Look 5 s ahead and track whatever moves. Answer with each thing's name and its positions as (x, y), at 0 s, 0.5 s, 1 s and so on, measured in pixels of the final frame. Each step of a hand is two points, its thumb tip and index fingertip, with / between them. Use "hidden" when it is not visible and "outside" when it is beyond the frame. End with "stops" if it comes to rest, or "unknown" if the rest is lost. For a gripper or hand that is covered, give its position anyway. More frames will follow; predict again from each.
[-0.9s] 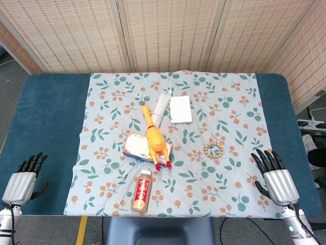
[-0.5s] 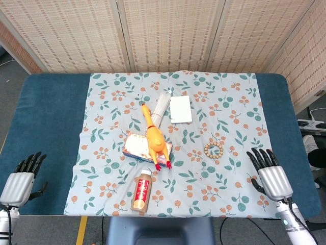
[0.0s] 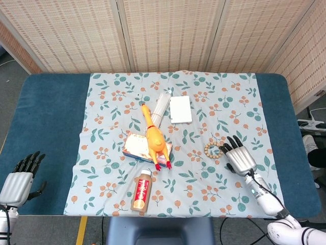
wooden bead bracelet: (213, 150) (214, 150) (214, 152) (211, 156) (200, 159) (193, 158) (197, 157) (196, 162) (196, 163) stops
right robot hand: (227, 164)/(220, 148) (222, 163)/(215, 151) (217, 162)/(213, 151) (212, 164)/(210, 156) (202, 163)/(201, 157) (197, 156)/(190, 159) (201, 154)/(192, 160) (202, 157)/(190, 165) (202, 157)/(189, 165) (201, 159)/(190, 166) (205, 154)/(188, 166)

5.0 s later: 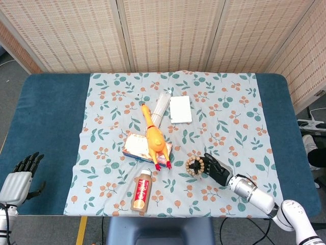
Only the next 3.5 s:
wooden bead bracelet: (195, 165) (198, 164) (197, 165) (205, 153) (218, 147) (225, 151) (226, 156) (226, 157)
right robot hand: (205, 154)/(188, 166) (203, 158)/(192, 165) (201, 158)/(192, 165) (207, 148)/(202, 156) (219, 147)/(216, 146) (225, 153)/(221, 146) (227, 165)/(220, 148) (229, 168)/(222, 143)

